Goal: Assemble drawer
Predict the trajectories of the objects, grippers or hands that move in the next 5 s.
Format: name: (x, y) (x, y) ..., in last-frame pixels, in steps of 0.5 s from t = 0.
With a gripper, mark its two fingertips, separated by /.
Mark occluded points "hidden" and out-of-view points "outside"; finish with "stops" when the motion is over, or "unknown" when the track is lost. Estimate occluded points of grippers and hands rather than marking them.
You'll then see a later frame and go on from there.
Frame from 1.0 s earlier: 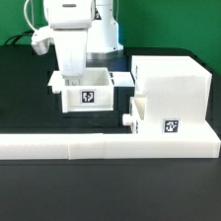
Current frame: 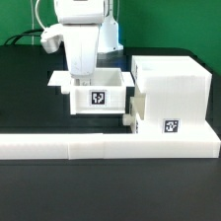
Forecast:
white drawer tray with knob: (97, 90) (97, 91) (100, 93) (102, 93) (107, 94) (111, 94) (113, 95) (113, 96) (114, 96) (116, 96) (118, 96)
gripper: (84, 86)/(84, 85) (83, 87)/(83, 86) (88, 88)/(88, 87) (89, 89)/(89, 88) (90, 90)/(90, 89) (98, 92)/(98, 91) (98, 92)/(98, 91) (100, 93)/(99, 92) (99, 93)/(98, 92) (99, 93)/(99, 92) (106, 93)/(106, 93)

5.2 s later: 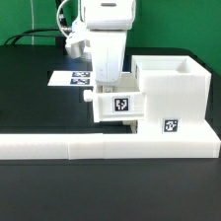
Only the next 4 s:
white drawer tray with knob: (119, 96) (120, 97) (120, 96) (120, 96) (120, 96) (120, 96) (128, 96) (146, 96) (165, 96)
white drawer housing: (169, 97) (169, 97) (169, 97) (169, 97) (169, 97) (169, 97) (170, 96) (171, 96) (173, 95)
gripper: (107, 93)/(107, 92) (107, 93)/(107, 93) (107, 93)/(107, 92) (110, 92)/(110, 80) (88, 75)/(87, 64) (68, 84)/(68, 71) (70, 97)/(68, 83) (91, 100)/(88, 84) (123, 107)/(120, 90)

